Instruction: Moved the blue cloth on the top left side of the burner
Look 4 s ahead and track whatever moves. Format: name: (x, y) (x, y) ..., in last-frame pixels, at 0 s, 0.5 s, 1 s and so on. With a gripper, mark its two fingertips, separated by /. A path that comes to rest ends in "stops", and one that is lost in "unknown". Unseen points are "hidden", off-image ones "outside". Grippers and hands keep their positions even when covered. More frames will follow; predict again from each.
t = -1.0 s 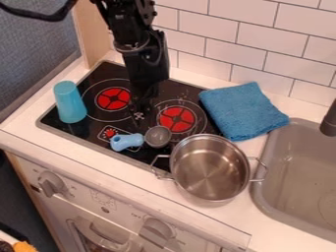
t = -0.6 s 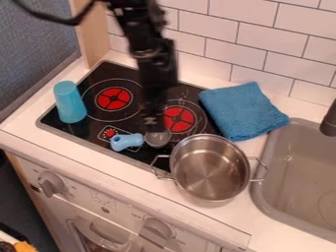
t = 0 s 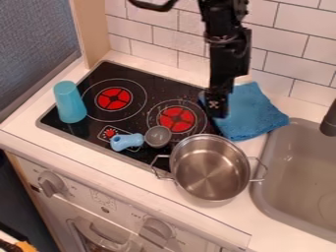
blue cloth: (243, 110) (243, 111) (243, 111) (234, 108) (205, 98) (176, 90) (146, 85) (116, 81) (98, 78)
black robot gripper: (212, 115)/(220, 117) (224, 120)/(233, 122) (217, 129)/(225, 131) (206, 128)/(214, 130) (180, 118)/(188, 120) (153, 110)/(161, 113) (125, 106)/(133, 108) (96, 102)/(104, 104) (79, 99)/(87, 101)

